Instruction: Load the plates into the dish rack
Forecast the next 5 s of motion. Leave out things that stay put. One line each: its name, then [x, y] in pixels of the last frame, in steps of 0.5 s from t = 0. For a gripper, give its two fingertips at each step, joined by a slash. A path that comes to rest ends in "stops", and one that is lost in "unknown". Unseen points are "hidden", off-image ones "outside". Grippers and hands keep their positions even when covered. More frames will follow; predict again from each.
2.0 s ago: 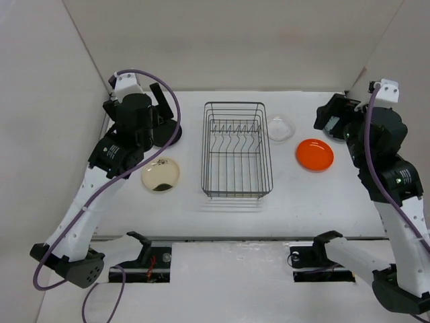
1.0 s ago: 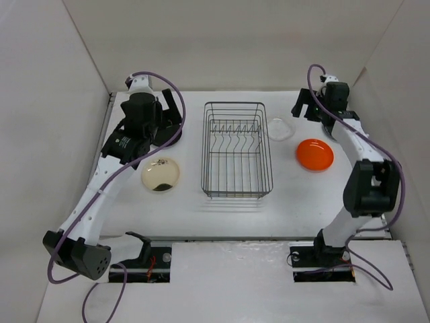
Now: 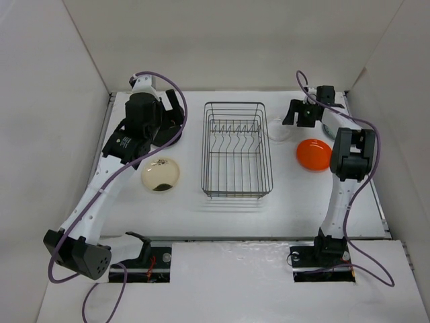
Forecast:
clear glass plate: [279, 128] [279, 128] [283, 123] [280, 99] [272, 114] [265, 125] [261, 130] [257, 133] stops
robot's left gripper: [156, 115]/[182, 109] [156, 115]/[182, 109] [156, 115]/[182, 109] [153, 116]/[179, 109] [145, 121]/[170, 111] [144, 121]/[169, 111] [144, 121]/[169, 110] [139, 121]/[164, 110] [138, 122]/[162, 110] [143, 121]/[167, 110] [152, 118]/[177, 109]
robot's right gripper: [283, 123]/[296, 125] [288, 128]/[291, 129] [297, 124]/[297, 124] [317, 80]/[317, 80] [284, 110]/[284, 110] [285, 118]/[285, 118] [278, 119]/[278, 119] [271, 122]/[273, 122] [260, 123]/[278, 120] [305, 110]/[327, 120] [335, 138]/[347, 157]

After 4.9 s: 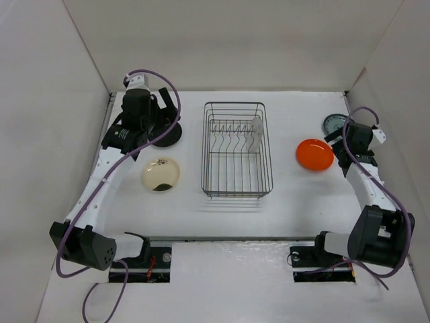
teal patterned plate: [340, 127] [340, 127] [340, 127] [340, 127] [340, 127] [340, 127] [336, 125] [327, 115] [311, 82] [276, 98] hidden
robot's left gripper: [152, 119]/[176, 110] [155, 117]/[179, 109] [155, 116]/[180, 108] [157, 116]/[182, 109] [157, 116]/[182, 109] [157, 116]/[182, 109] [157, 116]/[181, 109] [155, 116]/[180, 109] [153, 118]/[177, 110] [143, 119]/[166, 108] [134, 118]/[157, 106]
robot's right gripper: [331, 138]/[344, 155] [338, 139]/[344, 157] [341, 138]/[346, 155] [343, 133]/[348, 149] [344, 133]/[347, 146] [344, 136]/[346, 143] [345, 137]/[345, 137] [338, 129]/[338, 129] [330, 82]/[330, 82] [291, 101]/[291, 101] [270, 113]/[270, 113]

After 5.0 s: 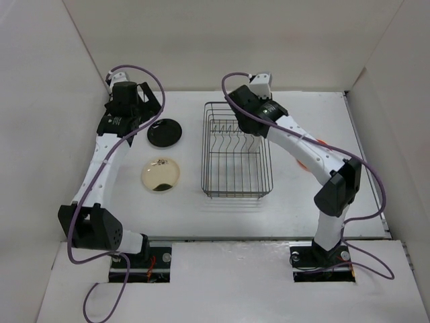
robot's right gripper: [271, 113]/[271, 113] [264, 115]/[264, 115] [263, 119]/[263, 119] [263, 120]/[263, 120] [258, 121]/[262, 121] [265, 114]/[276, 115] [322, 147]/[333, 158] [320, 158]/[327, 169] [322, 163]/[324, 167] [327, 163]/[327, 163] [327, 163]/[327, 164]

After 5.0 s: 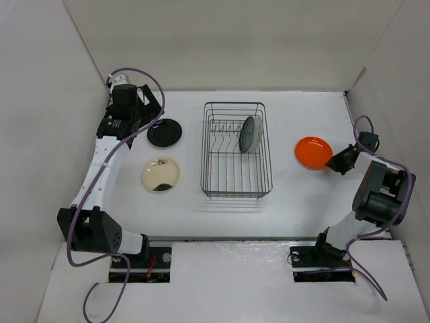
orange plate: [314, 152] [314, 152] [312, 149] [312, 142] [295, 112] [271, 106] [258, 113] [249, 118] [243, 121] [245, 120] [248, 118]
robot's right gripper: [327, 163]/[327, 164] [327, 162]/[329, 164] [326, 160]/[326, 161] [324, 154]/[324, 154] [319, 110]/[319, 110] [280, 106]/[280, 106] [262, 108]/[262, 108] [255, 113]/[255, 113] [252, 116]/[252, 116] [255, 115]/[255, 115] [257, 114]/[257, 114]

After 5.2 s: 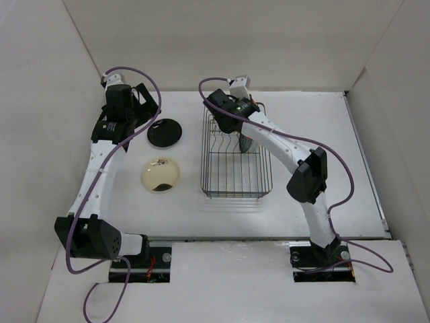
orange plate: [249, 117] [247, 123] [241, 130] [240, 135] stops
black plate: [165, 133] [165, 133] [165, 133] [165, 133] [165, 133] [165, 131] [164, 118] [170, 98] [185, 92] [199, 94] [221, 102]
robot's left gripper: [133, 119]/[155, 106] [133, 119]/[155, 106] [130, 119]/[153, 106] [128, 121]/[150, 107] [138, 143]/[154, 129] [151, 136]/[154, 133] [150, 132]/[151, 132] [146, 85]/[147, 85] [165, 93]/[166, 93] [168, 93]/[170, 92] [137, 97]/[153, 82]
robot's right gripper: [258, 114]/[258, 114] [256, 117]/[256, 117] [247, 121]/[253, 120] [233, 124]/[250, 120] [218, 129]/[239, 117] [222, 135]/[241, 121] [219, 135]/[237, 124] [219, 110]/[232, 101] [209, 93]/[221, 86] [200, 93]/[200, 92] [232, 104]/[233, 104]

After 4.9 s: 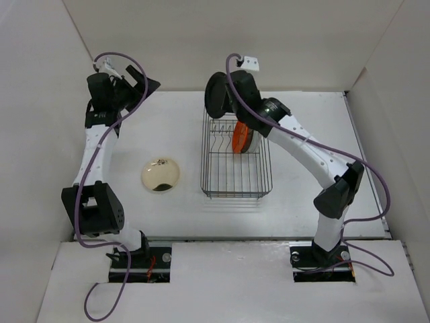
black plate: [217, 95] [225, 111] [230, 121] [233, 133] stops
cream plate with dark patch: [161, 174] [161, 174] [161, 174] [161, 174] [161, 174] [161, 174] [161, 174] [166, 167] [179, 152] [195, 134] [210, 116]
robot's left gripper: [144, 96]/[159, 83] [127, 110]/[145, 94] [126, 111]/[144, 95] [126, 115]/[144, 99] [128, 130]/[145, 114] [136, 170]/[149, 152] [150, 194]/[158, 178] [156, 180]/[157, 180] [156, 149]/[157, 148] [173, 146]/[173, 145] [161, 154]/[174, 142]
robot's right gripper: [227, 98]/[228, 98] [248, 119]/[250, 120] [242, 126]/[243, 126] [237, 132]/[241, 132] [229, 125]/[247, 124] [225, 110]/[247, 108] [220, 118]/[241, 113] [220, 117]/[242, 112] [207, 119]/[223, 110] [198, 129]/[201, 127] [221, 109]/[222, 109]

